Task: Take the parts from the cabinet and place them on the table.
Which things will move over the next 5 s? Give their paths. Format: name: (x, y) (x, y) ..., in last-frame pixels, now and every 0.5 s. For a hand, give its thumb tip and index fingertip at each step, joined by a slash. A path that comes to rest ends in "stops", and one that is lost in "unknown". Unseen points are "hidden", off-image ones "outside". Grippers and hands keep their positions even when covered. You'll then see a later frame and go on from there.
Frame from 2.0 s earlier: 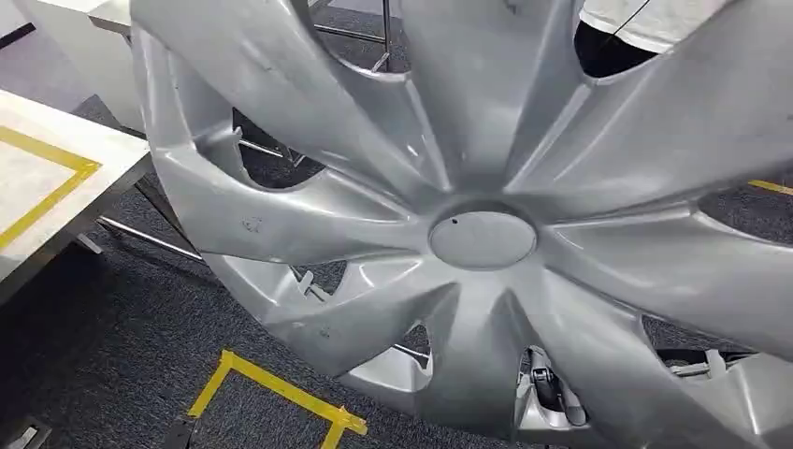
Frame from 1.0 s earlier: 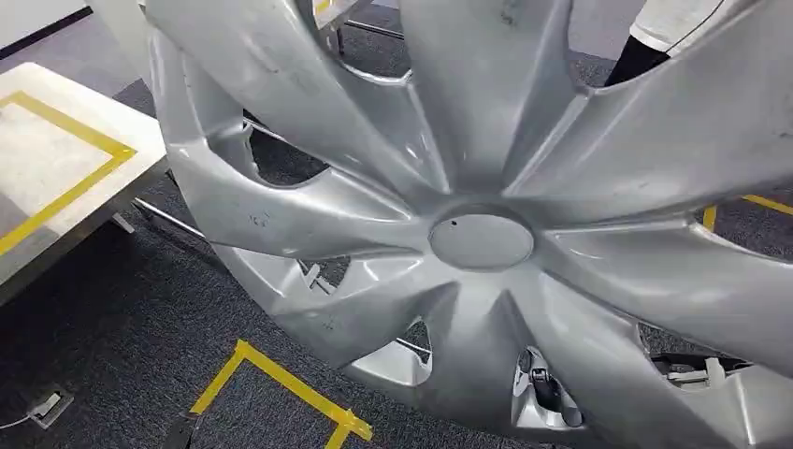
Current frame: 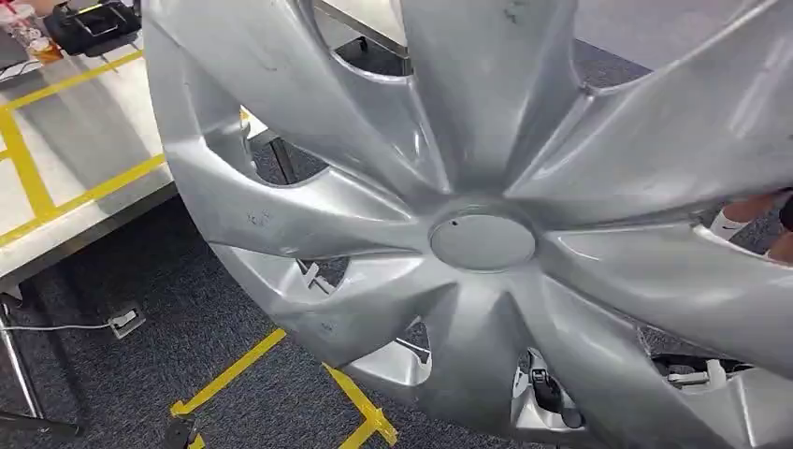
silver hubcap: (482, 217) (479, 220) (486, 221) (488, 220) (485, 220) (481, 221) (463, 228) (461, 233) (450, 241) (437, 246) (447, 242)
right robot hand: (582, 444)/(538, 370) (581, 445)/(536, 373) (583, 445)/(538, 374) (584, 445)/(539, 373) (582, 445)/(537, 374) (580, 445)/(535, 375) (575, 447)/(530, 389) (575, 447)/(529, 399) (568, 447)/(521, 409) (560, 447)/(511, 417) (566, 447)/(519, 412)

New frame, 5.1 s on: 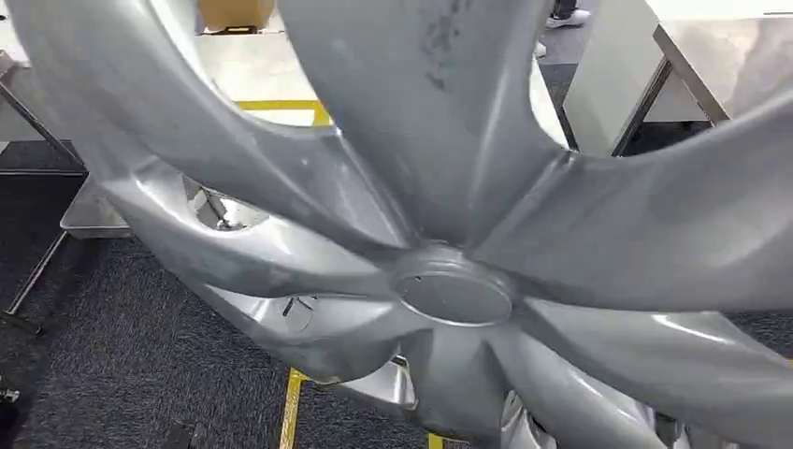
silver hubcap: (449, 241) (456, 232) (458, 229) (451, 227) (477, 174) (520, 93) (535, 97) (500, 119) (460, 143) (429, 169) (422, 188)
right robot hand: (567, 447)/(520, 411) (567, 447)/(522, 399) (567, 447)/(522, 392) (563, 445)/(517, 387) (535, 341)/(527, 279) (549, 221)/(555, 167) (558, 198)/(554, 155) (529, 198)/(520, 163) (496, 201)/(483, 173) (474, 212)/(454, 180) (483, 220)/(455, 176)

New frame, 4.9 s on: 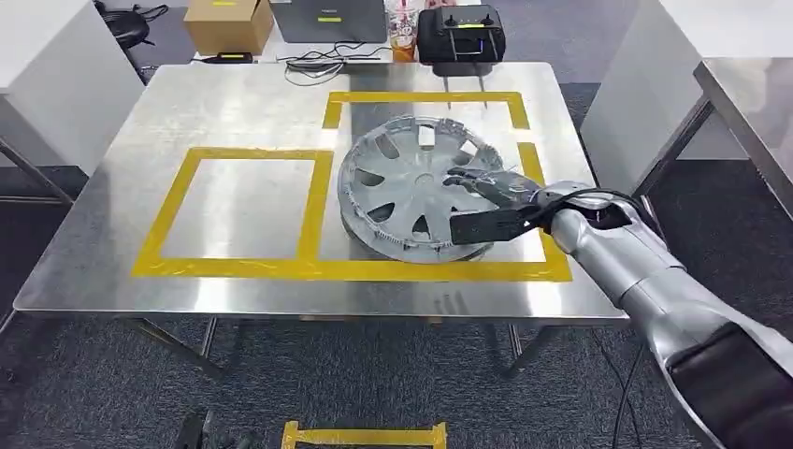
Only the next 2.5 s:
silver hubcap: (421, 189) (425, 185) (428, 182) (431, 179) (433, 153) (435, 127)
right robot hand: (468, 218)/(444, 180) (544, 229)/(502, 160) (619, 240)/(561, 141) (694, 251)/(619, 122) (692, 268)/(623, 139) (691, 286)/(626, 156)

